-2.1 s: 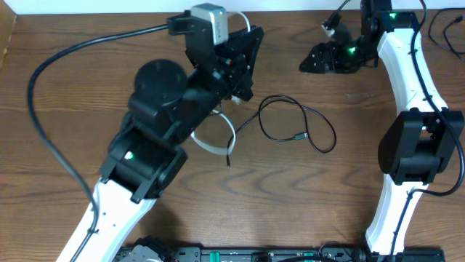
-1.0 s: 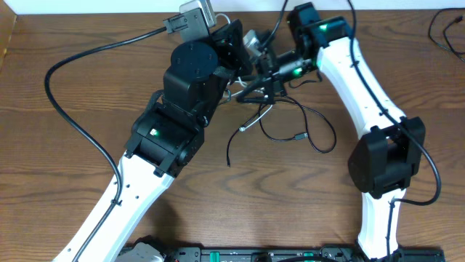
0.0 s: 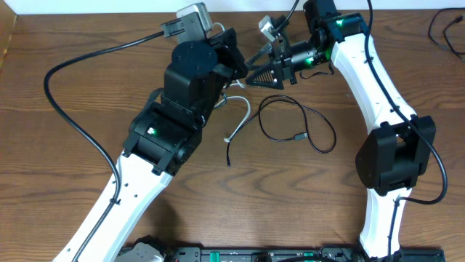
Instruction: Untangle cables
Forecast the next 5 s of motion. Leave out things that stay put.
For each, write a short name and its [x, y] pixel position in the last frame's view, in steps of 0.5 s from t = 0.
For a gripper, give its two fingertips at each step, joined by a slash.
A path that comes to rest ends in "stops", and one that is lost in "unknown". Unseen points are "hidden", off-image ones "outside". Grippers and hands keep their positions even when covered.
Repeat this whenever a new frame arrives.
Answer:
white cable: [232, 98] [231, 100] [230, 100] [237, 92] [279, 68] [384, 60] [445, 80] [446, 98] [446, 113] stops
robot's left gripper: [230, 31]/[231, 31] [226, 33]/[227, 32] [230, 35]/[231, 34] [215, 48]/[219, 44] [188, 68]/[200, 56] [185, 69]/[200, 59] [185, 70]/[199, 59] [185, 70]/[199, 59] [205, 79]/[220, 72] [209, 88]/[224, 83] [189, 91]/[202, 86]
robot's right gripper: [247, 81]/[246, 68] [248, 87]/[244, 66] [229, 100]/[222, 82] [233, 84]/[233, 84] [284, 38]/[284, 38] outside outside outside [414, 39]/[434, 62] [304, 86]/[329, 81] [281, 108]/[298, 91]

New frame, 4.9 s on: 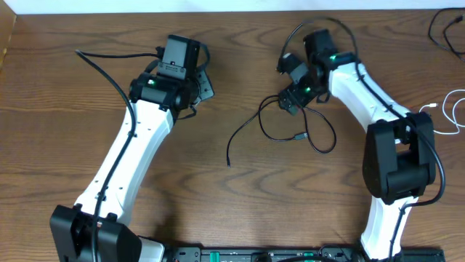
white cable: [448, 115] [448, 115] [448, 115] [448, 115] [446, 117] [450, 124] [448, 125] hidden [448, 125] hidden [448, 125]
black USB cable: [285, 124] [285, 124] [284, 126] [288, 105] [391, 90] [412, 150] [408, 153] [407, 154] [407, 154] [403, 144] [438, 113]
robot's left gripper: [192, 90]/[205, 85] [188, 94]/[201, 88] [187, 95]/[201, 89] [177, 101]/[211, 88] stops
robot's right gripper: [281, 105]/[302, 86] [284, 114]/[295, 102] [286, 109]/[291, 104] [301, 93]/[301, 93] [463, 48]/[463, 48] outside outside [396, 127]/[410, 138] [378, 159]/[391, 171] [385, 154]/[385, 154] outside

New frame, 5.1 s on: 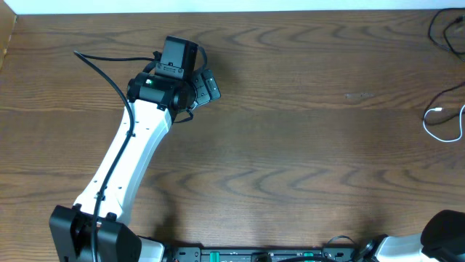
white cable: [448, 125] [450, 130] [452, 134] stops
black USB cable: [447, 106] [455, 126] [463, 146] [436, 118] [430, 112] stops
robot's right gripper: outside outside outside outside [392, 59]/[427, 70] [362, 84]/[398, 90] [343, 79]/[385, 74] [337, 113]/[381, 105] [346, 141]/[389, 137] [343, 147]/[385, 144] [343, 147]/[384, 144]

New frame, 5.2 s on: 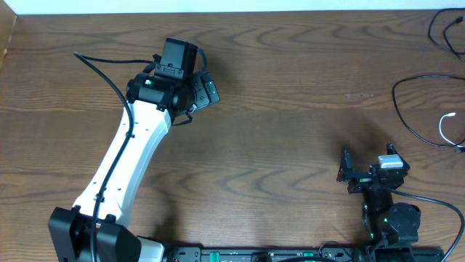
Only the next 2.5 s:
robot's left gripper: [175, 105]/[210, 92] [141, 96]/[177, 78] [113, 134]/[150, 122] [119, 153]/[156, 144] stops

